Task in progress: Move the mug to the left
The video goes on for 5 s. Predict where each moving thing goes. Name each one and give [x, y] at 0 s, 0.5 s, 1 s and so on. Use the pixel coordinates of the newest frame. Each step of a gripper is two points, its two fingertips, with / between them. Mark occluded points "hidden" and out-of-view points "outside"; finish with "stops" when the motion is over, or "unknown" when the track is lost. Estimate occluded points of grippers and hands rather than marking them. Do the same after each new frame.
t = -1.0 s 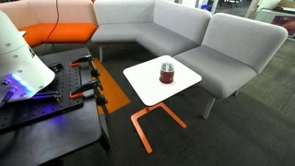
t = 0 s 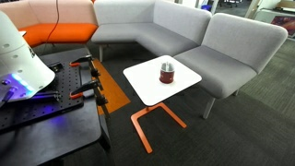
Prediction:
dark red mug: [167, 73] [167, 73] [167, 73] [167, 73] [167, 73] [167, 73] [167, 73] [162, 71] [156, 68] [150, 65] [143, 64]
gripper: outside [158, 36]/[149, 30] [161, 39]/[152, 32] [168, 55]/[163, 45] [172, 70]/[169, 58] [171, 80]/[168, 69] [171, 79]/[170, 75] [170, 74]/[170, 73] [160, 70]/[160, 69] [153, 68]/[153, 67] [146, 67]/[145, 66]

